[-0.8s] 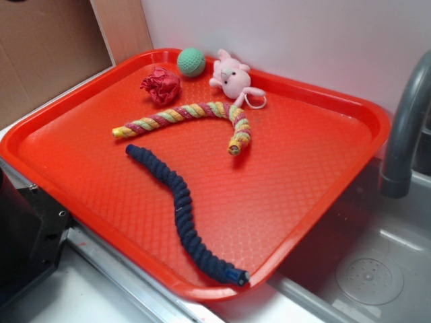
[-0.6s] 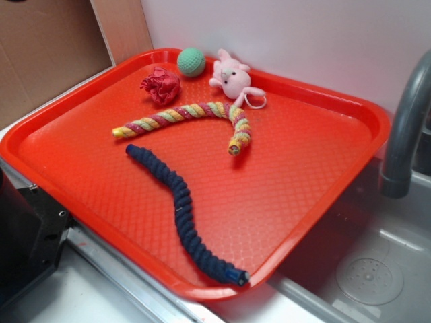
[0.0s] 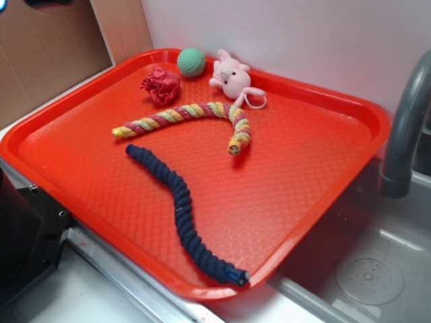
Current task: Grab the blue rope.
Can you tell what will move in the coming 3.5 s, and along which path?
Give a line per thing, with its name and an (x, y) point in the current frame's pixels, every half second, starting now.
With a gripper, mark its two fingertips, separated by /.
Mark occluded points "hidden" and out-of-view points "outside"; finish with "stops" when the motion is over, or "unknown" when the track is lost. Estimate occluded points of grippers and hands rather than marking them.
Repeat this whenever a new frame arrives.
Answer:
dark blue rope: (183, 214) (183, 214) (183, 214) (183, 214) (183, 214) (183, 214) (163, 198) (122, 153)
robot's right gripper: outside/(54, 1) (43, 63)/(111, 38) (108, 134)/(158, 97) (133, 182)/(176, 144) (149, 195)/(191, 160) (162, 181)/(187, 162) (156, 159)/(177, 150) (136, 73)/(158, 71)

